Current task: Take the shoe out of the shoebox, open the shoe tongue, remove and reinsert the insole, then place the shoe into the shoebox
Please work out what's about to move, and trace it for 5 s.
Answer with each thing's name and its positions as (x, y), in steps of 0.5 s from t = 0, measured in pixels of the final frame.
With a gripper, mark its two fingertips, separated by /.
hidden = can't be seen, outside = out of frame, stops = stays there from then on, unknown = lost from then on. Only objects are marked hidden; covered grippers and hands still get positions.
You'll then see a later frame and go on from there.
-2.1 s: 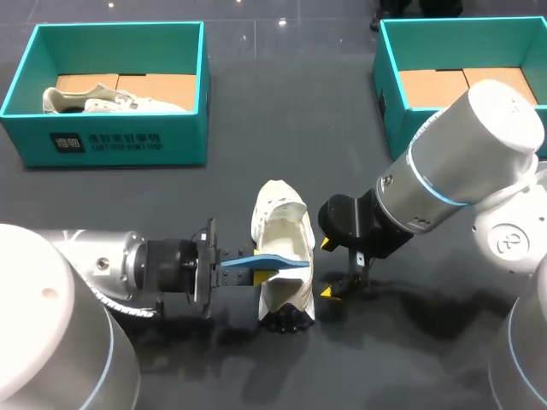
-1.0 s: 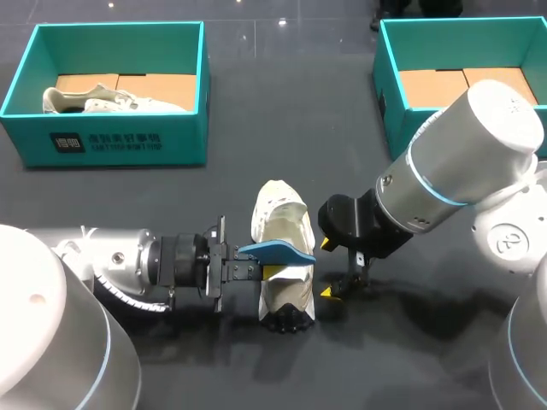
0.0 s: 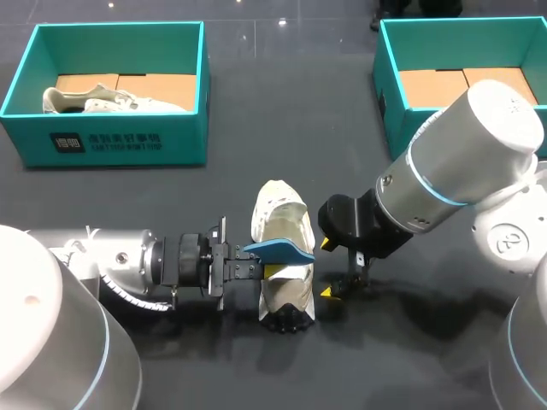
blue and black insole: (279, 253) (279, 255) (280, 257) (280, 255) (283, 260) stops

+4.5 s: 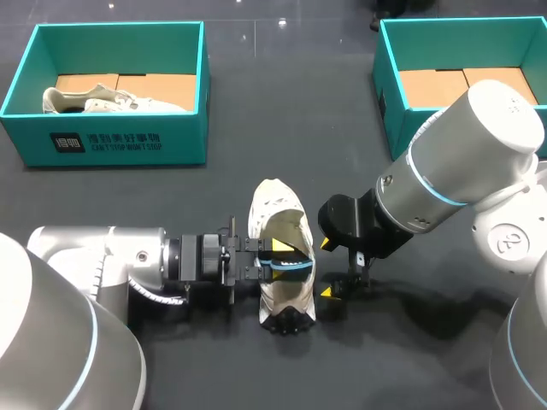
blue and black insole: (285, 262) (285, 260) (284, 259) (282, 253) (283, 247) stops
robot's left gripper: (293, 254)/(293, 266) (295, 256)/(295, 268) (293, 265)/(293, 268) (289, 263)/(289, 266) (291, 257)/(291, 259) (295, 254)/(295, 261) (297, 254)/(297, 265) (296, 261)/(296, 264) (293, 257)/(293, 260) (297, 251)/(296, 264) (295, 253)/(295, 267)

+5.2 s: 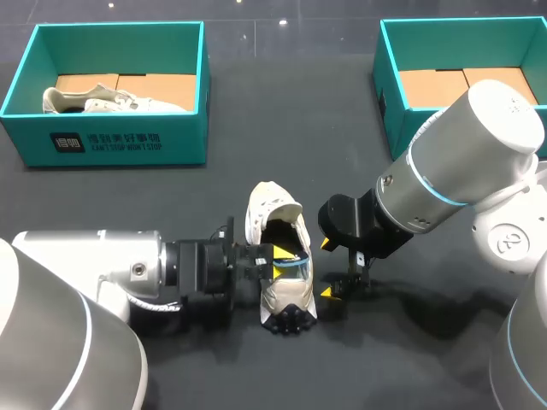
robot's left gripper: (293, 259)/(293, 265) (291, 263)/(291, 266) (293, 259)/(293, 261) (300, 254)/(299, 265) (296, 265)/(295, 268) (296, 259)/(296, 262) (297, 253)/(296, 267) (292, 254)/(289, 269) (282, 256)/(278, 271) (269, 255)/(262, 270) (242, 256)/(232, 270)

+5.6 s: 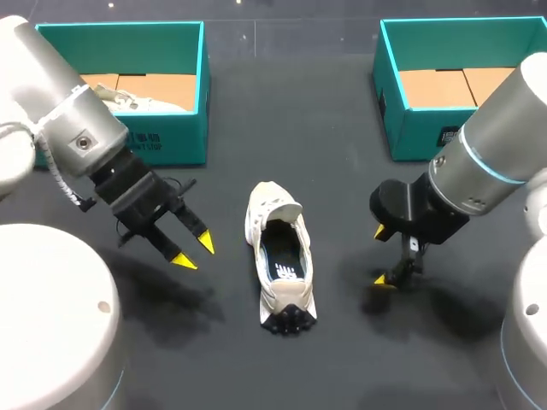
robot's left gripper: (210, 254)/(197, 266) (198, 246)/(196, 247) (202, 234)/(202, 234) (224, 235)/(224, 235) (240, 243)/(240, 243) (266, 256)/(266, 256) (274, 265)/(274, 265) (277, 277)/(277, 277) (285, 283)/(285, 283) (293, 290)/(293, 290) (298, 284)/(298, 284)
robot's right gripper: (379, 284)/(378, 243) (393, 281)/(392, 239) (393, 281)/(392, 239) (393, 281)/(392, 239) (393, 281)/(392, 239) (393, 281)/(392, 239) (399, 275)/(398, 234) (407, 272)/(405, 231) stops

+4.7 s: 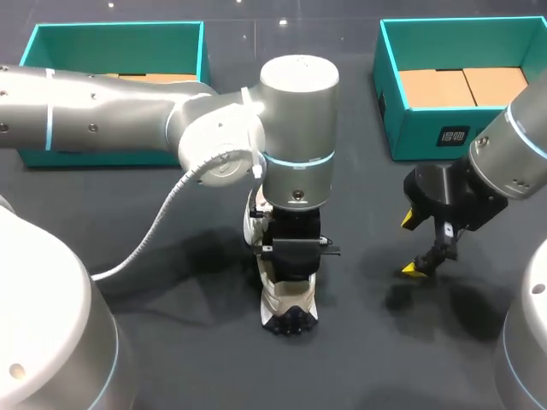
robot's left gripper: (294, 298)/(294, 298) (297, 279)/(297, 279) (300, 273)/(300, 273) (303, 275)/(303, 275) (303, 282)/(303, 282) (309, 280)/(309, 280) (313, 290)/(313, 290) (294, 299)/(294, 299) (304, 282)/(304, 282) (309, 294)/(309, 294) (296, 297)/(296, 297)

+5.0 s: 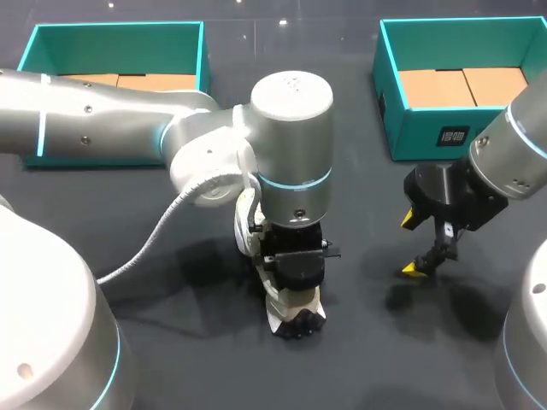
robot's left gripper: (296, 297)/(296, 297) (295, 288)/(295, 288) (296, 303)/(296, 303) (289, 287)/(289, 287) (289, 268)/(289, 268) (291, 269)/(291, 269) (285, 258)/(284, 258) (299, 257)/(266, 269) (303, 252)/(259, 268) (303, 240)/(259, 256) (298, 231)/(254, 248)

